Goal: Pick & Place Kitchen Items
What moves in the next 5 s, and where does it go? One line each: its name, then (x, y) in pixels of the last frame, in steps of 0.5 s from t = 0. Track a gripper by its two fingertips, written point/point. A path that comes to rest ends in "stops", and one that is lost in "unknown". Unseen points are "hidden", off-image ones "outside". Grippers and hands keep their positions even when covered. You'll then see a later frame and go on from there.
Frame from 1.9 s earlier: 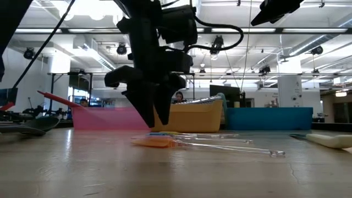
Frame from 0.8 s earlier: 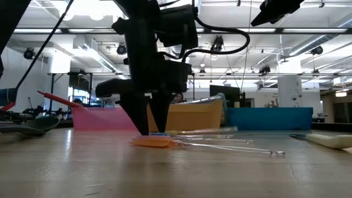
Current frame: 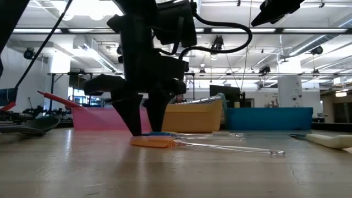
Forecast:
blue spatula with clear handle: (190, 135) (188, 125) (186, 117) (186, 103) (191, 87) (187, 89) (184, 97) (185, 104) hidden hidden hidden
robot's left gripper: (156, 138)/(139, 142) (150, 153)/(147, 155) (153, 130)/(152, 131) (156, 109)/(155, 109) (170, 90)/(170, 91) (166, 94)/(166, 94) (165, 97)/(165, 97) (159, 118)/(159, 118) (159, 123)/(159, 123) (164, 105)/(162, 106) (178, 66)/(177, 65)
robot's right gripper: (253, 26)/(253, 26) (253, 26)/(253, 26) (253, 26)/(253, 26) (254, 28)/(254, 28) (254, 28)/(254, 28) (254, 28)/(254, 28) (254, 28)/(254, 28) (254, 28)/(254, 28) (255, 29)/(255, 29) (255, 29)/(255, 29) (258, 37)/(258, 37)

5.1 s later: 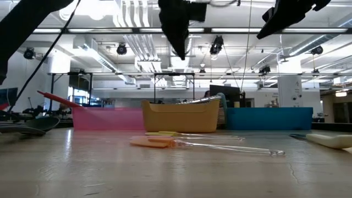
black serving spoon: (12, 130) (12, 130) (12, 130) (12, 130) (12, 130) (12, 130) (12, 130) (12, 130) (15, 130) (17, 130) (98, 80)
robot's left gripper: (182, 58)/(181, 56) (183, 28)/(178, 25) (150, 14)/(141, 10) (94, 32)/(76, 30) (16, 80)/outside (9, 94)/outside outside outside outside outside (109, 82)/(101, 84)

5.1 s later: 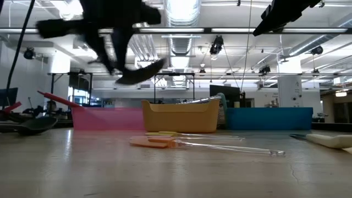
black serving spoon: (117, 69) (111, 63) (103, 67) (97, 83) (95, 95) (92, 102) (90, 106) stops
robot's left gripper: (124, 69)/(117, 71) (131, 58)/(129, 58) (113, 73)/(114, 72) (110, 91)/(111, 91) (108, 107)/(109, 106) (106, 111)/(108, 110) (107, 105)/(109, 104) (112, 79)/(115, 78) (131, 51)/(133, 47) (158, 38)/(158, 31) (163, 76)/(158, 73)

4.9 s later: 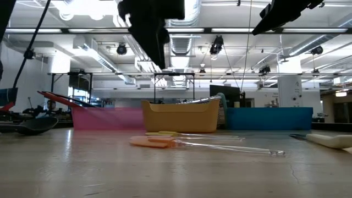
yellow spatula with clear handle: (189, 135) (189, 135) (189, 135) (189, 125) (189, 132) (192, 113) (195, 86) (191, 85) (185, 91) hidden hidden
robot's left gripper: (162, 68)/(157, 64) (169, 97)/(168, 96) (170, 102)/(173, 100) (163, 128)/(165, 129) (163, 140)/(164, 145) (168, 141)/(168, 141) (170, 97)/(170, 96) (172, 73)/(172, 73) (166, 87)/(166, 87) (164, 114)/(164, 114) (162, 127)/(162, 127)

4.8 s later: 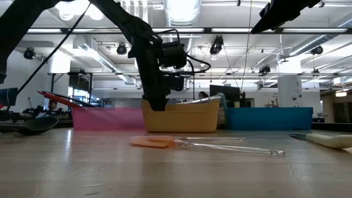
robot's left gripper: (162, 125)/(162, 125) (162, 124)/(163, 125) (164, 103)/(166, 102) (188, 46)/(188, 40) outside outside outside outside stops
robot's right gripper: (252, 33)/(252, 33) (253, 34)/(253, 34) (253, 34)/(253, 34) (252, 37)/(252, 37) (218, 11)/(218, 11) (201, 23)/(201, 23) outside outside outside (253, 9)/(253, 9) (254, 28)/(254, 28)

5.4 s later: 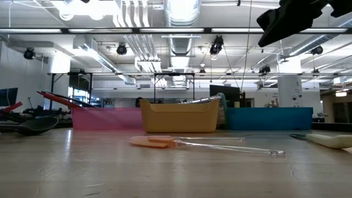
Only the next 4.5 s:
robot's left gripper: outside outside outside outside outside outside outside outside (112, 10)/(118, 13) (118, 26)/(124, 30)
robot's right gripper: (261, 46)/(261, 46) (263, 49)/(263, 49) (265, 30)/(259, 33) (276, 58)/(264, 59) (298, 89)/(280, 88) (329, 96)/(296, 95) (289, 65)/(282, 70) (284, 61)/(289, 68) (286, 71)/(312, 75) (290, 94)/(320, 96)

